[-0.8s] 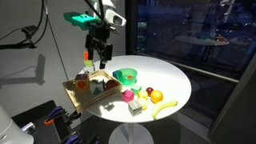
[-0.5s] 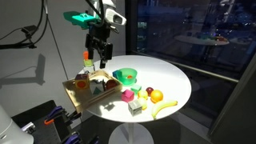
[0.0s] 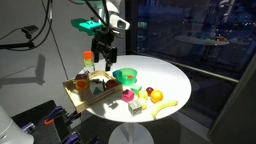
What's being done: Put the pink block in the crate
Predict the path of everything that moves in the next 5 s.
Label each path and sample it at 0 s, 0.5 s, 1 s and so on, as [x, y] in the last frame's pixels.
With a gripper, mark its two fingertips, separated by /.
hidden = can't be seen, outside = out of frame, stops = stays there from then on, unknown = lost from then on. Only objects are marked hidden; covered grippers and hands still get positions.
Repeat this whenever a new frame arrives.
pink block: [128, 96] [128, 96] [128, 96] [128, 96] [128, 96] [128, 96] [128, 96] [128, 96] [127, 95] [126, 95] [119, 87]
gripper: [107, 71]/[96, 63] [118, 79]/[108, 72] [126, 87]/[117, 80] [129, 92]/[120, 85] [131, 94]/[121, 87] [131, 93]/[122, 87] [132, 94]/[122, 88] [132, 97]/[122, 90] [130, 98]/[124, 94] [129, 94]/[124, 91] [122, 87]/[117, 84]

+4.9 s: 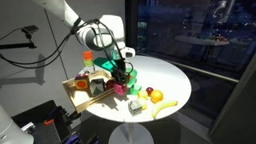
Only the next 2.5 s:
pink block: [120, 88] [112, 80] [104, 73] [97, 70] [99, 75] [100, 76]
gripper: [124, 88]/[118, 85] [114, 80]/[109, 77] [106, 72]/[100, 70] [100, 70]/[94, 68] [101, 70]/[91, 67] [100, 76]/[91, 72]

